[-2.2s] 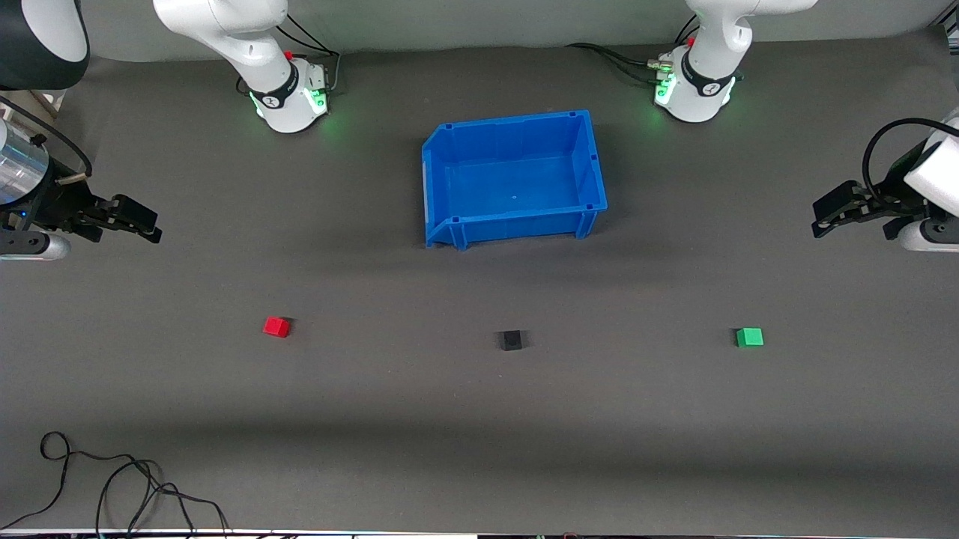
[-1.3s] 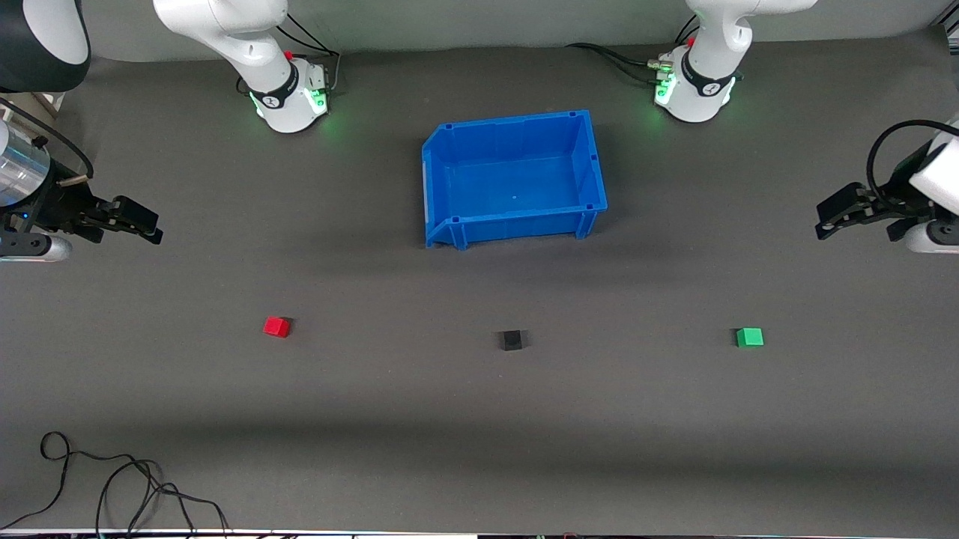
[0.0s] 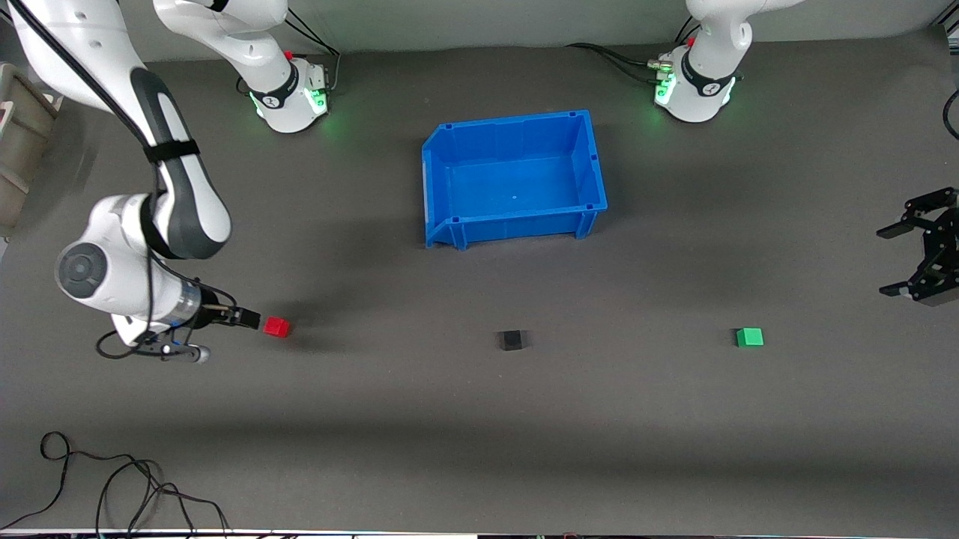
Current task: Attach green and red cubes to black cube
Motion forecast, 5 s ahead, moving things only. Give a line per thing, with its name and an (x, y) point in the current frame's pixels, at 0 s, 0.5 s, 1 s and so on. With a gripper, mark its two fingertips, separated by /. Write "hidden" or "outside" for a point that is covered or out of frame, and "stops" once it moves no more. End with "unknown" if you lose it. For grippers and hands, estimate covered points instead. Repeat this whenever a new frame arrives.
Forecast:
red cube: (276, 326) (276, 326) (276, 326) (276, 326) (276, 326) (279, 328) (285, 330) (291, 333) (326, 331) (373, 323) (429, 322)
green cube: (749, 337) (749, 337) (749, 337) (749, 337) (749, 337) (744, 338) (735, 340) (726, 342) (669, 350) (592, 357) (558, 357)
robot's left gripper: (880, 291)/(878, 238) (855, 317)/(845, 265) (805, 348)/(794, 303) (777, 356)/(769, 315) (765, 354)/(757, 315) (755, 347)/(750, 319) (759, 348)/(755, 331) (756, 352)/(753, 333) (669, 363)/(667, 344) (594, 369)/(590, 351) (562, 368)/(558, 351)
robot's right gripper: (215, 319)/(255, 324) (254, 327)/(289, 333) (260, 328)/(294, 336) (264, 330)/(291, 336) (266, 330)/(289, 336) (265, 331)/(286, 336) (268, 333)/(282, 336) (280, 334)/(290, 342) (334, 332)/(340, 345) (366, 318)/(367, 335) (427, 318)/(426, 335)

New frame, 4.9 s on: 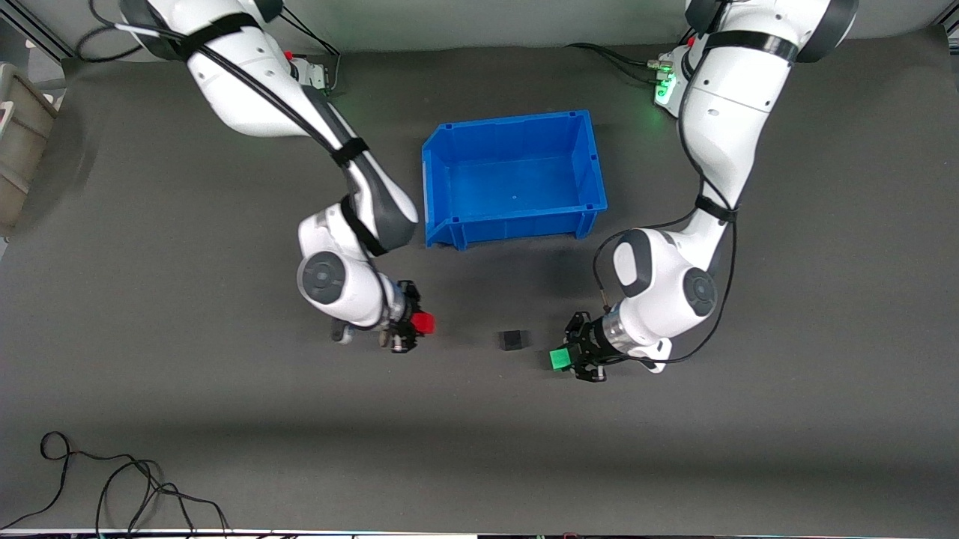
red cube: (423, 322) (466, 326) (486, 326) (488, 329) (487, 335) (487, 341) stops
green cube: (560, 358) (547, 350) (539, 341) (532, 340) (528, 339) (524, 335) (523, 336) stops
robot's left gripper: (566, 369)/(562, 352) (552, 361)/(549, 344) (545, 351)/(542, 335) (537, 351)/(534, 334) (533, 350)/(530, 334) (529, 345)/(526, 329) (529, 346)/(526, 330) (525, 346)/(522, 330) (525, 346)/(522, 330) (524, 346)/(521, 329) (524, 351)/(519, 320)
robot's right gripper: (419, 316)/(418, 334) (465, 321)/(462, 337) (485, 318)/(481, 334) (484, 321)/(481, 337) (485, 327)/(480, 343) (484, 336)/(480, 352) (485, 339)/(480, 355) stops

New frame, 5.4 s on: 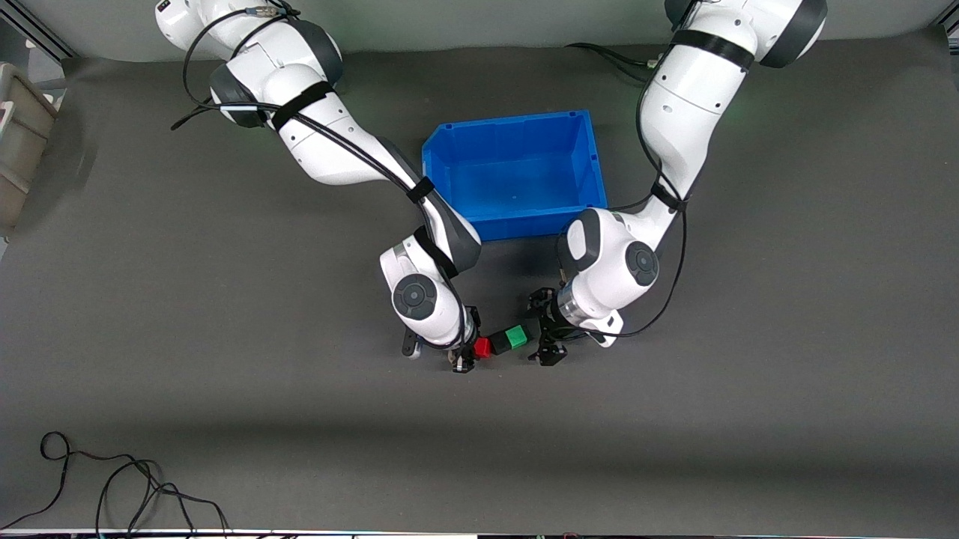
robot's left gripper: (530, 357)/(524, 319) (545, 366)/(538, 327) (596, 367)/(596, 325) (728, 327)/(752, 290) (799, 279)/(838, 250) (827, 256)/(883, 248) (816, 247)/(877, 244) (805, 233)/(866, 232) (807, 232)/(871, 230) (813, 230)/(878, 228) (813, 230)/(878, 228)
robot's right gripper: (478, 342)/(475, 358) (473, 333)/(472, 368) (450, 335)/(453, 377) (378, 297)/(394, 344) (207, 239)/(243, 277) (113, 244)/(164, 257) (109, 267)/(163, 271) (102, 259)/(154, 264) (105, 243)/(156, 248) (118, 240)/(169, 244) (121, 241)/(174, 244)

